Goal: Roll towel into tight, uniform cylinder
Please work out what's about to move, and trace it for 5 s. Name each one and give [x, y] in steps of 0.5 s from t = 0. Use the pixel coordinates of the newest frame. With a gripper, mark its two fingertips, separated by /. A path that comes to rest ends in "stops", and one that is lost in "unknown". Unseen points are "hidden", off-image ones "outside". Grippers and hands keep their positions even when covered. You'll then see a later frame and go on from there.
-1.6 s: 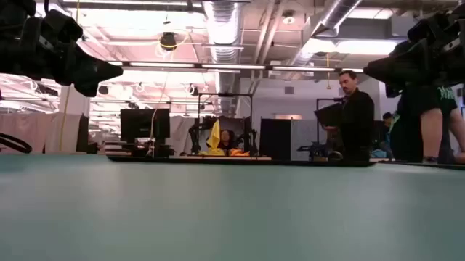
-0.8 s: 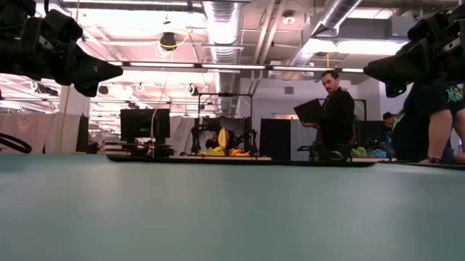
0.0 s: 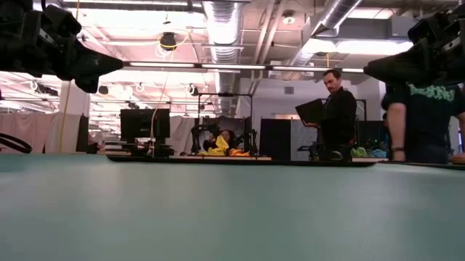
grey kitchen towel: hidden hidden hidden hidden hidden hidden hidden [84, 158] [146, 157] [161, 157] [159, 157]
robot's left gripper: [126, 61]/[126, 61] [127, 65]/[127, 65] [127, 66]/[127, 66] [125, 45]/[125, 45] [83, 57]/[83, 57] outside outside [122, 166]/[122, 166] [223, 48]/[223, 48] [180, 18]/[180, 18] [172, 24]/[172, 24]
robot's right gripper: [365, 68]/[359, 73] [365, 67]/[359, 72] [365, 67]/[360, 72] outside [337, 11]/[333, 18] [331, 22]/[328, 28] [332, 20]/[328, 27] [330, 24]/[327, 31] [307, 78]/[305, 85] [250, 128]/[250, 130] [232, 174]/[234, 172]

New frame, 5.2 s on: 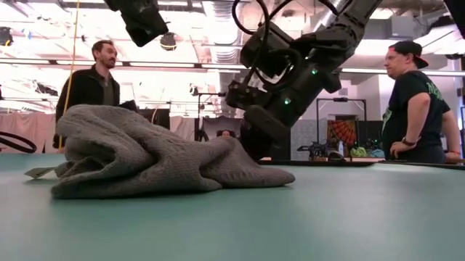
grey kitchen towel: [157, 157] [198, 131] [214, 94] [237, 87] stops
robot's left gripper: [172, 26]/[172, 26] [175, 29]/[175, 29] [203, 16]/[202, 14] [222, 13]/[220, 5] [227, 13]/[224, 2] [234, 26]/[232, 15] [234, 31]/[234, 29] [223, 7]/outside [228, 4]/outside [235, 16]/outside [231, 46]/[234, 40]
robot's right gripper: [233, 185]/[235, 183] [237, 106]/[237, 106] outside outside outside outside outside outside outside outside outside

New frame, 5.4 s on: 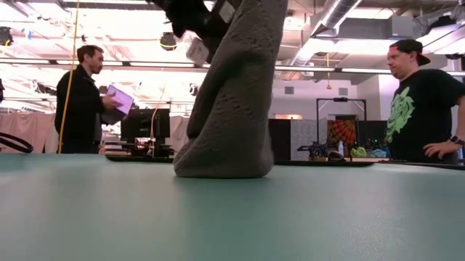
grey kitchen towel: [234, 86] [208, 78] [220, 76] [196, 80] [176, 87] [188, 82] [194, 82] [186, 92] [214, 68] [193, 73] [188, 86]
robot's left gripper: [224, 27]/[224, 27] outside outside outside outside outside outside outside outside outside outside

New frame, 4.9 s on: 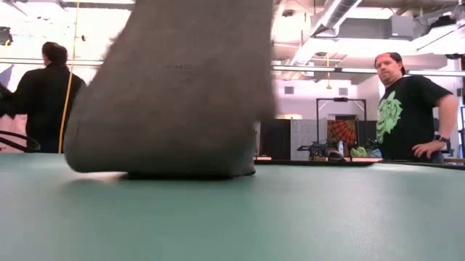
grey kitchen towel: [183, 91] [206, 65] [244, 67] [214, 69] [190, 78] [166, 87] [158, 95] [162, 103] [164, 125] [159, 140] [148, 153]
robot's left gripper: outside outside outside outside [114, 54]/[114, 54] [39, 88]/[39, 88] outside [78, 50]/[78, 50] [112, 105]/[112, 105] [107, 110]/[107, 110] [91, 139]/[91, 139]
robot's right gripper: outside outside outside outside [269, 4]/[269, 5] [301, 18]/[302, 20] outside [297, 44]/[297, 45] [276, 69]/[277, 70] [278, 122]/[278, 121] [264, 124]/[265, 124]

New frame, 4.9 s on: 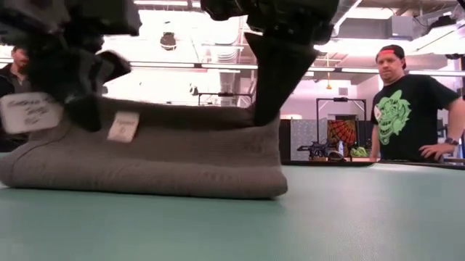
grey kitchen towel: [149, 152] [144, 159] [144, 159] [143, 166] [142, 173] stops
robot's left gripper: [97, 130]/[97, 130] [97, 139]/[97, 139] [105, 137]/[105, 137] [107, 137]/[92, 140] [110, 131]/[76, 136] [84, 96]/[28, 104] [60, 73]/[4, 99] [36, 101]/outside [68, 75]/[30, 104] [66, 57]/[35, 88] [88, 48]/[67, 76]
robot's right gripper: [270, 125]/[271, 124] [270, 154]/[271, 152] [272, 158]/[272, 156] [275, 160]/[275, 155] [272, 123]/[271, 119] [301, 42]/[276, 49] [332, 137]/[291, 120] [319, 156]/[288, 144] [332, 158]/[304, 147] [280, 103]/[262, 92] [294, 140]/[265, 121]

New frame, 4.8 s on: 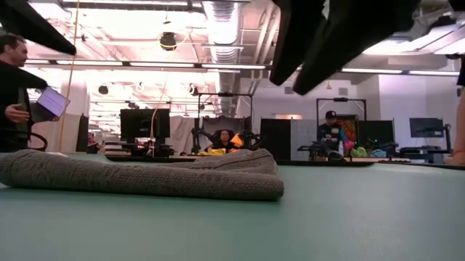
grey kitchen towel: [142, 174] [142, 174] [142, 174] [142, 174] [141, 174] [137, 174] [137, 174] [136, 174] [136, 174] [141, 173] [149, 163]
robot's left gripper: [82, 41]/[59, 71] [86, 51]/[63, 78] [86, 51]/[63, 76] [91, 53]/[69, 78] [93, 54]/[71, 78] [93, 54]/[71, 78] [64, 100]/[28, 128] [39, 129]/outside [49, 147]/[9, 179] [83, 152]/[53, 177] [82, 129]/[81, 130]
robot's right gripper: [300, 96]/[274, 87] [297, 146]/[258, 122] [294, 168]/[250, 131] [290, 173]/[247, 137] [285, 200]/[246, 157] [265, 188]/[244, 162] [255, 176]/[254, 174] [258, 179]/[253, 172] [258, 179]/[252, 171] [256, 178]/[250, 171] [250, 159]/[249, 158]

